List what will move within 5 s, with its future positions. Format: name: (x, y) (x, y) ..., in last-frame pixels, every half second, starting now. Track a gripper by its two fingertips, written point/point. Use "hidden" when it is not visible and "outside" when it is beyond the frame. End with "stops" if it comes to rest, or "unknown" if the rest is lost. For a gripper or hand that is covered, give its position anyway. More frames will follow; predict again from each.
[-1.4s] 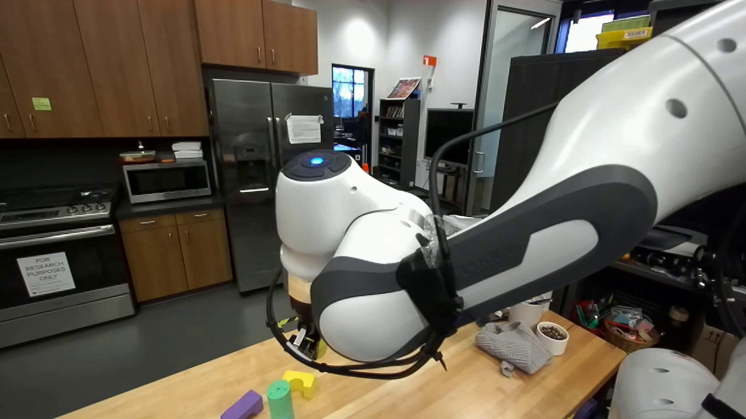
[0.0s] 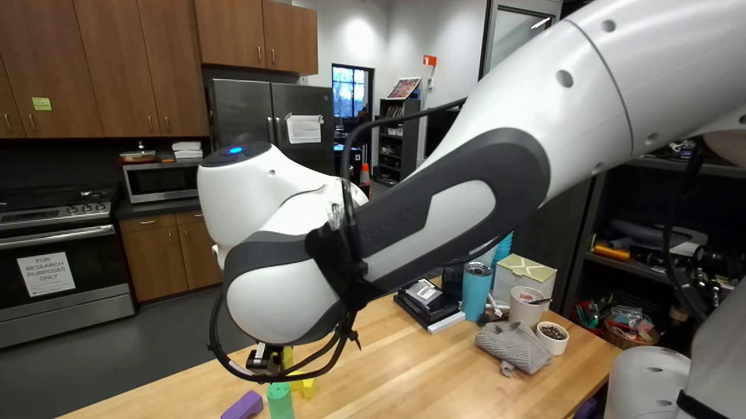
yellow cylinder block: (281, 356) (277, 366) (275, 370) (275, 373) (275, 376) stops
gripper: (286, 352)/(279, 374) (281, 359)/(274, 381) (280, 363)/(274, 385) (280, 366)/(274, 387) (280, 369)/(274, 391) (281, 371)/(275, 392) (282, 371)/(276, 392) (282, 373)/(276, 394) (283, 365)/(272, 401) (282, 352)/(266, 399) (271, 339)/(253, 385)

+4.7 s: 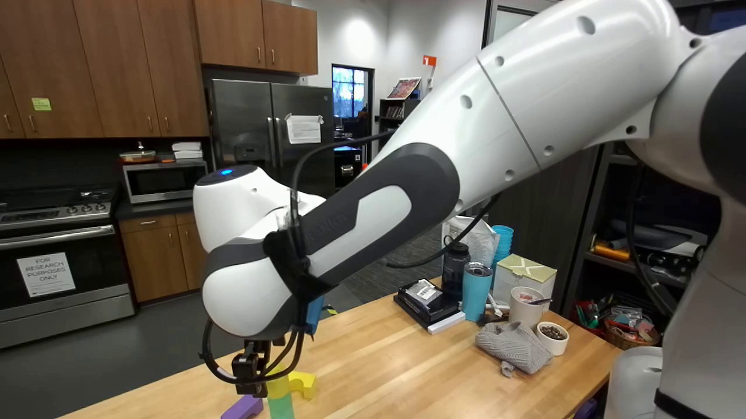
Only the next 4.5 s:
gripper: (279, 347)/(262, 394) (265, 337)/(247, 384) (250, 343)/(234, 394) (238, 356)/(223, 411) (222, 376)/outside (207, 392)/outside (189, 370)/outside (191, 350)/(180, 405) (201, 348)/(189, 400) (200, 349)/(188, 401)

